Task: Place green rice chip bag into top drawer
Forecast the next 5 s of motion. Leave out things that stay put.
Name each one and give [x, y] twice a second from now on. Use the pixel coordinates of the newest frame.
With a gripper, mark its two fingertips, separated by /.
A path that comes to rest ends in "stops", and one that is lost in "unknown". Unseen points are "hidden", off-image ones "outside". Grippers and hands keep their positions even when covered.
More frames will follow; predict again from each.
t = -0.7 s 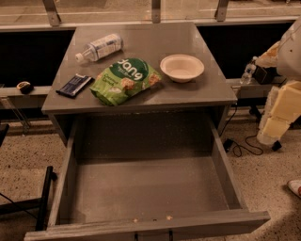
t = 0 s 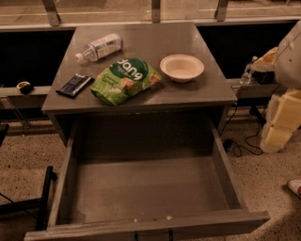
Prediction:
green rice chip bag: [125, 81] [125, 81] [125, 81] [125, 81] [125, 81] [125, 81] [125, 81] [125, 81] [124, 82] [123, 83] [131, 79]
robot gripper with yellow fingers: [252, 67]/[268, 151] [228, 69]/[253, 148] [205, 70]/[238, 146] [183, 75]/[226, 142] [171, 75]/[222, 134] [154, 64]/[208, 120] [126, 60]/[182, 104] [106, 62]/[160, 96] [100, 70]/[142, 97] [100, 78]/[131, 97] [113, 73]/[139, 91]

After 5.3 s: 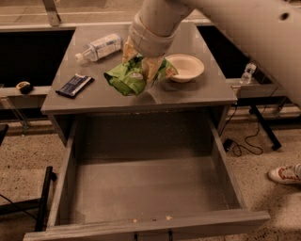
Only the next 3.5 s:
green rice chip bag: [140, 75] [168, 105] [184, 128] [187, 136] [175, 159] [163, 183] [164, 187] [166, 189]
robot gripper with yellow fingers: [125, 67]/[148, 86] [152, 96]/[172, 117] [167, 120]/[182, 139] [169, 126]/[184, 146] [161, 147]/[173, 168] [153, 170]/[162, 191] [152, 175]/[164, 197] [153, 177]/[167, 200]

